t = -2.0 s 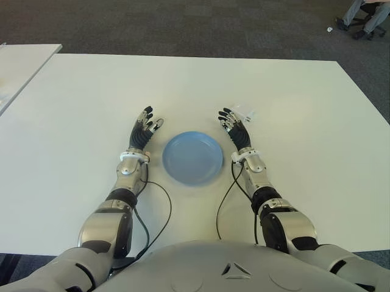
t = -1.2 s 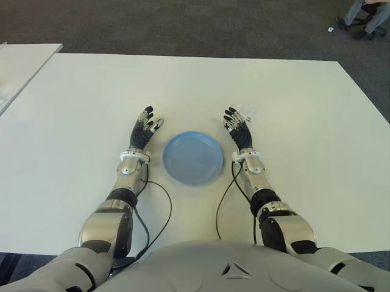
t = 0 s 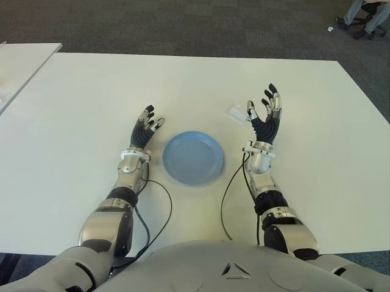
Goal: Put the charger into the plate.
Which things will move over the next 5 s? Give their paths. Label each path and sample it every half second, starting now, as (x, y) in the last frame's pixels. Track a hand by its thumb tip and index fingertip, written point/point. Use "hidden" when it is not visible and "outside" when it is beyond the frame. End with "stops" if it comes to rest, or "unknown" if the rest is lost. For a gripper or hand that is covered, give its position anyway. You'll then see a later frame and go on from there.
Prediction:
white charger: (242, 113) (242, 113) (242, 113) (242, 113) (242, 113) (242, 113) (242, 113) (240, 113) (238, 113) (235, 113) (227, 113)
left robot hand: (163, 119)/(152, 106) (165, 118)/(153, 105) (166, 117)/(154, 104) (167, 117)/(155, 104) (167, 117)/(156, 104) (168, 118)/(156, 105) (168, 118)/(156, 106) (169, 119)/(158, 106) (172, 120)/(161, 107) (175, 121)/(165, 107) (176, 122)/(166, 108)
right robot hand: (250, 102)/(271, 85) (250, 86)/(286, 54) (250, 74)/(283, 38) (249, 75)/(273, 48) (245, 89)/(262, 74) (245, 97)/(258, 88) (243, 102)/(255, 96) (240, 107)/(252, 102) (237, 113)/(249, 105) (233, 119)/(246, 108) (231, 124)/(238, 109)

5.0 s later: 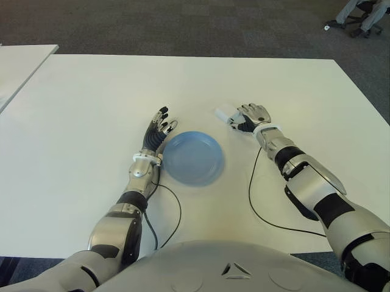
left robot hand: (176, 122)/(166, 108) (179, 121)/(168, 107) (179, 121)/(168, 107) (179, 120)/(169, 107) (178, 120)/(168, 107) (178, 120)/(167, 107) (177, 119)/(167, 106) (176, 120)/(166, 107) (174, 120)/(164, 107) (169, 119)/(159, 107) (163, 117)/(152, 106)
right robot hand: (231, 124)/(238, 109) (235, 124)/(232, 111) (238, 125)/(232, 112) (243, 128)/(233, 115) (245, 130)/(234, 116) (246, 131)/(236, 116) (246, 131)/(238, 116) (236, 124)/(232, 105) (227, 123)/(225, 100) (219, 125)/(216, 100) (214, 130)/(209, 106)

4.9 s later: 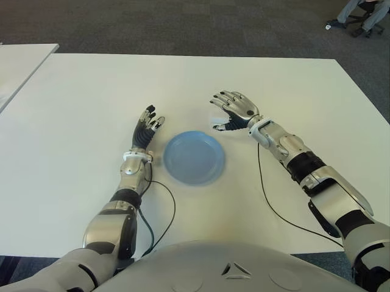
white charger: (221, 116) (221, 118) (223, 120) (227, 119) (229, 119) (230, 119) (235, 121) (240, 130) (241, 145) stops
right robot hand: (213, 127)/(210, 102) (215, 137)/(207, 118) (220, 140)/(211, 121) (219, 141)/(214, 118) (221, 139)/(216, 117) (222, 139)/(218, 117) (229, 144)/(224, 120) (237, 157)/(230, 130) (241, 173)/(231, 144) (241, 173)/(231, 147) (238, 169)/(231, 140)

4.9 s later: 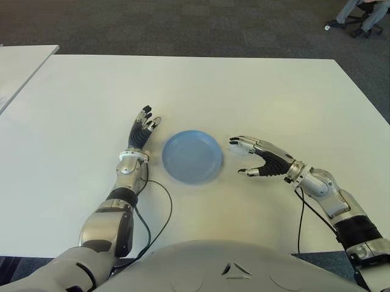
right robot hand: (238, 172)/(230, 142) (239, 156)/(236, 126) (239, 144)/(239, 114) (239, 138)/(242, 111) (237, 143)/(240, 121) (235, 148)/(238, 130) (235, 151)/(238, 132) (234, 154)/(237, 134) (234, 157)/(237, 136) (235, 158)/(238, 137) (237, 160)/(241, 137)

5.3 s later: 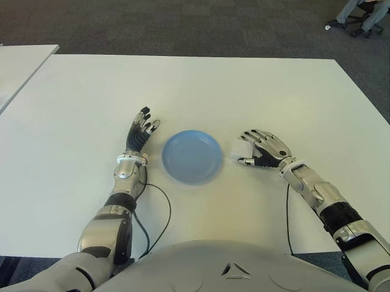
white charger: (243, 149) (243, 150) (243, 150) (244, 151) (245, 150) (245, 149) (239, 133) (223, 123) (204, 124) (194, 132) (196, 141)
right robot hand: (238, 161)/(241, 137) (239, 162)/(242, 137) (240, 163)/(243, 138) (243, 164)/(247, 141) (244, 164)/(247, 139) (244, 163)/(246, 137) (238, 147)/(240, 120) (222, 139)/(225, 109) (204, 141)/(207, 111) (196, 149)/(197, 117) (194, 154)/(196, 126)

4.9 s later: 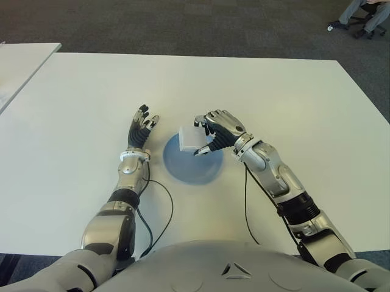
white charger: (193, 138) (205, 153) stops
right robot hand: (194, 154)/(196, 125) (193, 153)/(196, 129) (193, 152)/(191, 121) (193, 141)/(192, 108) (204, 122)/(210, 87) (221, 98)/(238, 63) (226, 103)/(245, 75) (222, 117)/(235, 96) (219, 123)/(226, 109) stops

